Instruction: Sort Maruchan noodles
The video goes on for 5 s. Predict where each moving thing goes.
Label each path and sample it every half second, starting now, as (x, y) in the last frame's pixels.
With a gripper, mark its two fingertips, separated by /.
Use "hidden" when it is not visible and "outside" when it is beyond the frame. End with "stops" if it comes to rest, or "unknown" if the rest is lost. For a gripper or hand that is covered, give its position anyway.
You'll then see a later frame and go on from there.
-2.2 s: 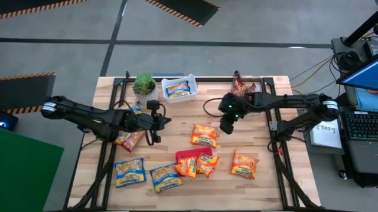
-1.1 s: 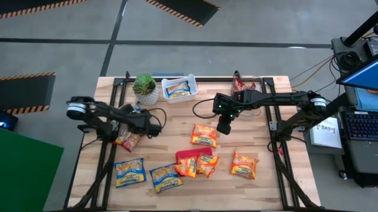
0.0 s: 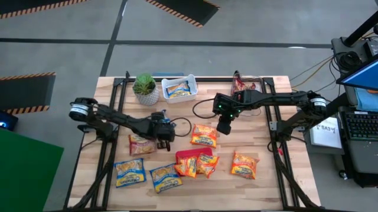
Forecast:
blue noodle packet: (161, 122) (163, 122) (166, 122) (170, 121) (171, 121) (171, 121) (171, 120) (172, 121) (172, 122) (177, 113) (183, 103)
robot's left gripper: (166, 129)/(166, 129) (158, 124)/(158, 124) (162, 124)/(162, 124) (169, 122)/(169, 122) (163, 123)/(163, 123) (160, 125)/(160, 125) (162, 126)/(162, 126) (163, 126)/(163, 126) (164, 126)/(164, 126) (164, 126)/(164, 126) (166, 119)/(166, 119)
robot's right gripper: (219, 122)/(220, 121) (217, 126)/(217, 125) (206, 125)/(207, 123) (203, 122)/(206, 117) (192, 110)/(197, 104) (180, 112)/(184, 107) (176, 115)/(181, 111) (174, 119)/(178, 115) (172, 121)/(174, 118) (173, 118)/(173, 118) (181, 108)/(181, 108)

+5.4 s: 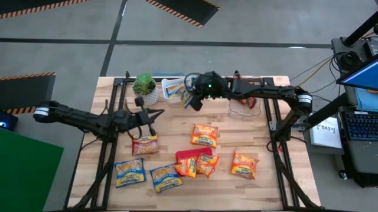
blue noodle packet: (188, 94) (188, 78) (186, 82) (186, 84) stops
dark red noodle packet: (145, 144) (145, 144) (145, 144) (145, 144) (145, 144) (145, 144) (145, 144) (145, 144) (145, 143) (149, 140) (164, 129)
robot's left gripper: (164, 110)/(164, 110) (161, 102)/(161, 102) (161, 102)/(161, 102) (162, 103)/(162, 103) (162, 104)/(162, 104) (165, 115)/(165, 115) (158, 130)/(158, 130) (147, 136)/(148, 142) (145, 136)/(146, 142) (149, 135)/(149, 138) (169, 123)/(169, 123)
robot's right gripper: (190, 91)/(190, 91) (189, 73)/(189, 73) (190, 77)/(190, 77) (191, 79)/(191, 79) (190, 80)/(192, 77) (195, 89)/(197, 84) (203, 117)/(204, 112) (206, 121)/(206, 116) (206, 123)/(206, 119) (205, 122)/(205, 118) (204, 119)/(205, 115)

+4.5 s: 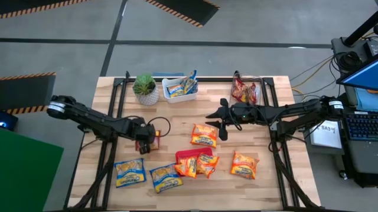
dark red noodle packet: (148, 141) (163, 129) (171, 125) (171, 124) (171, 124) (174, 122) (174, 122) (173, 122) (173, 121) (183, 109) (227, 81)
robot's left gripper: (148, 136)/(149, 139) (168, 123)/(168, 123) (159, 130)/(159, 130) (162, 130)/(162, 130) (163, 129)/(163, 129) (167, 129)/(167, 129) (167, 129)/(167, 129) (168, 129)/(168, 129) (169, 128)/(169, 128) (167, 122)/(167, 122) (165, 117)/(165, 117)
robot's right gripper: (205, 122)/(206, 118) (204, 120)/(205, 116) (203, 109)/(204, 106) (191, 110)/(192, 107) (182, 114)/(188, 108) (179, 118)/(186, 112) (172, 121)/(176, 114) (173, 118)/(175, 116) (174, 116)/(174, 116) (184, 107)/(184, 107) (223, 80)/(223, 80)

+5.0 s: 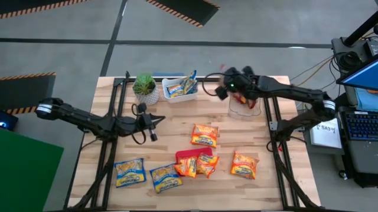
dark red noodle packet: (230, 79) (246, 79) (248, 84) stops
orange noodle packet: (204, 135) (204, 135) (204, 135) (204, 135) (204, 135) (204, 135) (204, 135) (201, 135) (190, 134) stops
robot's left gripper: (165, 117)/(165, 117) (165, 116)/(165, 116) (165, 116)/(165, 116) (165, 116)/(165, 116) (165, 116)/(165, 116) (165, 116)/(165, 116) (167, 119)/(167, 119) (172, 121)/(172, 121) (174, 128)/(174, 128) (179, 132)/(179, 132) (179, 133)/(179, 133)
robot's right gripper: (226, 79)/(226, 78) (250, 79)/(250, 79) (246, 85)/(246, 85) (242, 86)/(248, 85) (231, 84)/(236, 83) (215, 111)/(218, 108) (218, 133)/(221, 130) (210, 138)/(212, 134) (200, 123)/(202, 119) (199, 122)/(204, 118) (196, 126)/(202, 120)

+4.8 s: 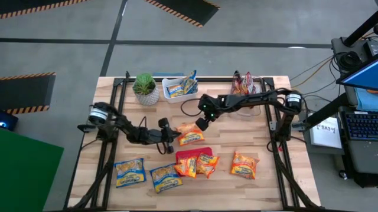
orange noodle packet: (190, 134) (185, 132) (185, 132) (185, 132) (186, 133) (188, 138) (190, 141) (192, 145) (194, 149) stops
robot's left gripper: (181, 134)/(181, 134) (179, 131)/(179, 131) (179, 131)/(179, 131) (179, 131)/(179, 131) (171, 125)/(171, 125) (165, 116)/(165, 116) stops
robot's right gripper: (198, 125)/(204, 119) (190, 129)/(195, 123) (184, 128)/(187, 124) (184, 126)/(185, 125) (183, 121)/(183, 121) (188, 130)/(188, 130) (194, 143)/(194, 143) (194, 148)/(194, 148) (195, 151)/(195, 151) (197, 152)/(197, 151) (199, 152)/(198, 149)

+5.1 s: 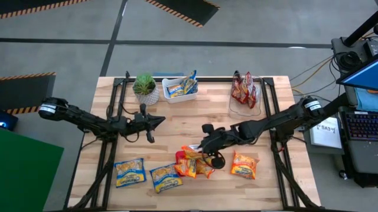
robot's left gripper: (165, 118)/(165, 118) (165, 118)/(165, 118) (166, 118)/(166, 118) (166, 118)/(166, 118) (166, 118)/(166, 118) (166, 118)/(166, 118) (167, 116)/(167, 116) (174, 124)/(174, 124) (163, 154)/(163, 154) (159, 167)/(159, 172) (160, 168)/(162, 176)
robot's right gripper: (198, 152)/(198, 149) (190, 148)/(190, 148) (189, 153)/(189, 153) (190, 148)/(190, 148) (187, 155)/(187, 155) (189, 150)/(189, 150) (212, 148)/(212, 148) (221, 145)/(221, 145) (210, 127)/(210, 127) (209, 117)/(209, 117) (209, 115)/(209, 115)

